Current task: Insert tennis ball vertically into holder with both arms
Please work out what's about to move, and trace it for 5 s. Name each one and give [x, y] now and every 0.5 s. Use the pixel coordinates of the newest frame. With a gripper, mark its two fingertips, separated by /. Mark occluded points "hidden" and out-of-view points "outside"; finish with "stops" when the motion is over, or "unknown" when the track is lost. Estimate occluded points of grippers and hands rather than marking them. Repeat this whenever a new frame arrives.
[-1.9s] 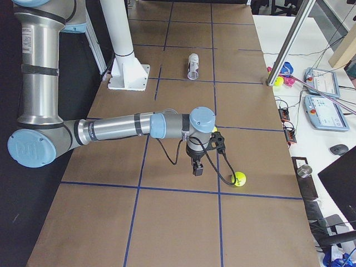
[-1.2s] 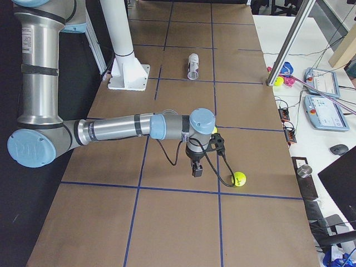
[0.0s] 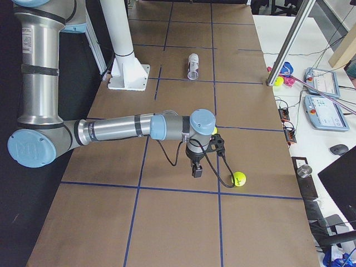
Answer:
robot's left gripper: [194, 1]/[190, 4] [201, 16]/[194, 19] [197, 36]/[186, 39] [192, 53]/[181, 56] [199, 62]/[187, 65] [199, 67]/[187, 69] [198, 70]/[187, 71] [198, 73]/[186, 75] stops

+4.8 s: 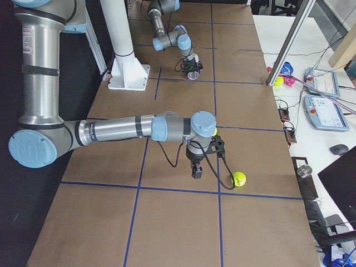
clear tennis ball can: [193, 67] [194, 67] [195, 65] [199, 59] [201, 56] [200, 57] [196, 61] [193, 64] stops
robot's left gripper: [199, 73]/[187, 75] [199, 74]/[189, 76] [200, 74]/[191, 76] [207, 63]/[197, 68] [211, 54]/[202, 59] [208, 51]/[200, 55] [204, 54]/[196, 58] [201, 57]/[193, 60] stops
robot's right gripper: [190, 157]/[194, 175] [190, 157]/[194, 175] [190, 156]/[194, 175] [190, 154]/[195, 172] [192, 149]/[196, 167] [199, 145]/[206, 162] [207, 135]/[212, 150] [212, 123]/[217, 137] [211, 116]/[215, 129] [208, 118]/[212, 130] [206, 122]/[210, 133]

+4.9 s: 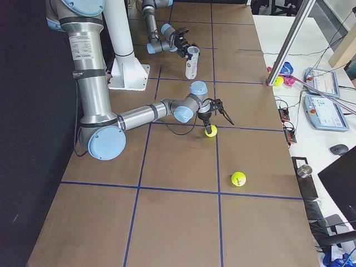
clear tennis ball can: [192, 63] [192, 63] [192, 62] [191, 63] [190, 64] [188, 65] [187, 66] stops
yellow tennis ball: [211, 131] [211, 131] [211, 131] [210, 113] [208, 94] [206, 77] [199, 65] [191, 53] [188, 47] stops
robot's left gripper: [199, 56]/[191, 60] [199, 56]/[191, 59] [199, 55]/[191, 59] [199, 55]/[191, 59] [197, 57]/[189, 60] [196, 58]/[188, 61] [195, 59]/[187, 62] stops
robot's right gripper: [206, 121]/[210, 133] [209, 124]/[213, 135] [210, 126]/[214, 136] [210, 128]/[213, 136] [211, 107]/[214, 115] [205, 68]/[205, 76] [195, 47]/[195, 56] [190, 45]/[190, 54] [187, 46]/[187, 54] stops

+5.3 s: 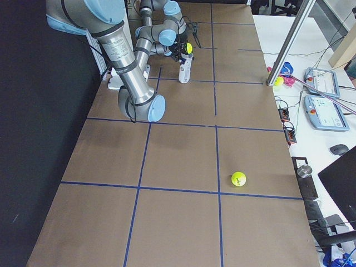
yellow tennis ball: [186, 48] [184, 76] stops
robot's right gripper: [187, 46]/[187, 54] [188, 44]/[187, 55] [194, 49]/[193, 60] [207, 63]/[208, 74] [218, 80]/[220, 89] [230, 108]/[234, 118] [240, 138]/[245, 150] [239, 159]/[245, 172] [238, 166]/[244, 180] [237, 169]/[244, 182] [234, 172]/[242, 185]

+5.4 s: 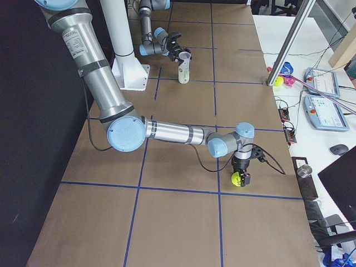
yellow tennis ball: [239, 179] [237, 159] [234, 128] [220, 99] [206, 77] [191, 56] [185, 50] [184, 57] [184, 66] [184, 71] [184, 71]
robot's left gripper: [191, 60]/[181, 64] [191, 60]/[181, 64] [191, 60]/[181, 64] [191, 60]/[181, 64] [191, 60]/[181, 64] [191, 60]/[181, 64] [191, 60]/[181, 64] [191, 60]/[181, 64] [191, 60]/[181, 64] [191, 55]/[181, 58] [191, 50]/[181, 53]
robot's right gripper: [235, 174]/[242, 186] [241, 168]/[247, 177] [240, 131]/[244, 139] [215, 89]/[216, 98] [194, 59]/[193, 68] [187, 45]/[185, 54] [187, 43]/[185, 52] [187, 44]/[185, 53] [187, 42]/[185, 54] [187, 42]/[185, 54] [194, 40]/[191, 52]

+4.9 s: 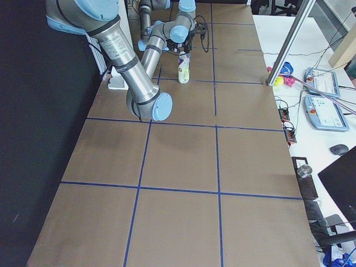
robot's left gripper: [191, 50]/[180, 53] [192, 48]/[181, 51] [202, 43]/[192, 47] [217, 35]/[211, 40] [226, 33]/[221, 39] [229, 28]/[225, 35] [229, 19]/[225, 25] [223, 9]/[220, 15] outside/[212, 4] outside outside
robot's right gripper: [192, 40]/[189, 53] [209, 41]/[205, 54] [223, 61]/[220, 75] [229, 77]/[227, 90] [229, 96]/[230, 110] [223, 114]/[226, 129] [221, 128]/[225, 144] [217, 143]/[222, 160] [215, 153]/[218, 171] [211, 159]/[214, 177] [205, 165]/[208, 184]

